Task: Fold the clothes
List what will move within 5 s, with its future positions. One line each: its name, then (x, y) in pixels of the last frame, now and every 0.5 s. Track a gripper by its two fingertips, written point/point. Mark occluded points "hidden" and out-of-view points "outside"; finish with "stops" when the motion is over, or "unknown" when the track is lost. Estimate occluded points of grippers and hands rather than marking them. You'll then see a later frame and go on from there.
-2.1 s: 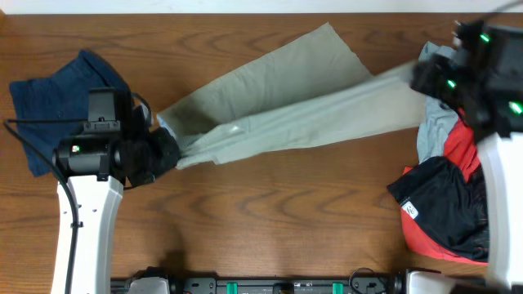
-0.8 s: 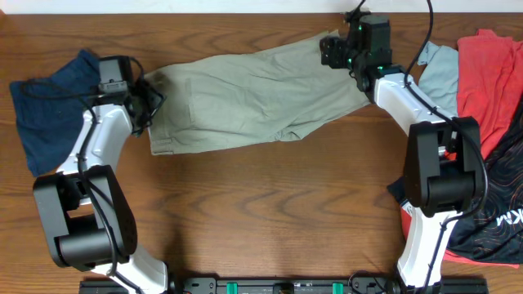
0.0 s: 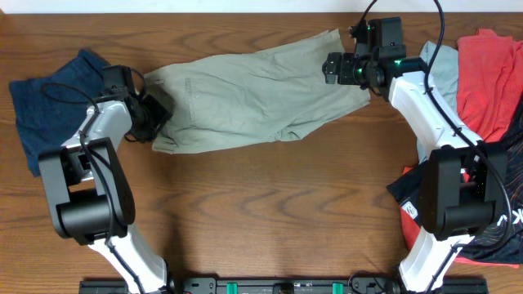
khaki shorts: (257, 97) (248, 103) (238, 112) (238, 130) (257, 118) (269, 118) (284, 118) (280, 121) stops
robot's left gripper: (163, 127)/(171, 118) (173, 124)/(173, 123) (170, 111)/(171, 111) (183, 89)/(184, 88) (189, 91)/(190, 91) (218, 91)/(219, 91) (285, 83)/(286, 83) (284, 90)/(302, 84) (228, 98)/(249, 86) (222, 94)/(242, 83) (242, 91)/(244, 89)
robot's right gripper: (324, 68)/(355, 70) (332, 72)/(332, 72) (262, 132)/(262, 132) (215, 176)/(222, 172) (302, 118)/(314, 118) (355, 118)/(356, 118) (343, 135)/(343, 135) (354, 144)/(374, 141) (352, 106)/(371, 107) (307, 125)/(325, 120) (302, 146)/(323, 140)

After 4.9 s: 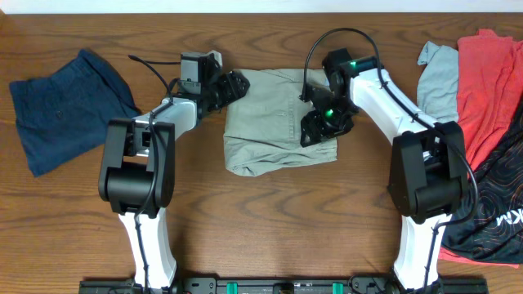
khaki shorts: (279, 121) (272, 117) (166, 74) (91, 98) (87, 99) stops
robot's left gripper: (234, 92)/(248, 84) (237, 86)/(238, 85) (92, 34)/(93, 33) (33, 122)/(45, 88) (85, 99)/(110, 74) (172, 113)/(206, 103) (170, 167)/(207, 157) (163, 205)/(203, 195) (140, 184)/(183, 174) (135, 185)/(180, 175) (135, 185)/(180, 175)
robot's right gripper: (302, 145)/(320, 139) (312, 148)/(334, 143) (332, 141)/(356, 140) (331, 140)/(356, 138) (324, 134)/(356, 134) (336, 130)/(369, 141) (367, 154)/(405, 165) (375, 176)/(415, 185) (391, 161)/(436, 168) (393, 162)/(439, 168) (394, 166)/(441, 172)

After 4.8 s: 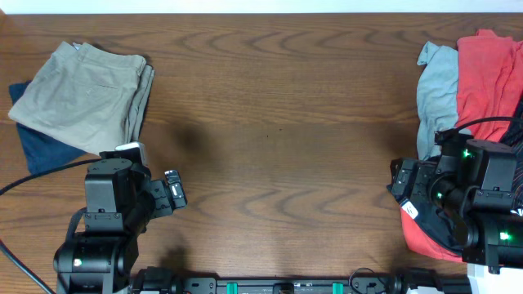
robot's left gripper: (135, 185)/(180, 175) (135, 185)/(179, 175) (135, 185)/(179, 175) (135, 185)/(179, 175) (135, 185)/(179, 175) (135, 185)/(179, 175) (135, 185)/(179, 175) (128, 197)/(173, 188) (137, 174)/(178, 167) (143, 168)/(183, 162) (150, 166)/(191, 165)
robot's right gripper: (393, 163)/(439, 169) (388, 173)/(435, 171) (376, 171)/(422, 166) (378, 165)/(425, 161) stops

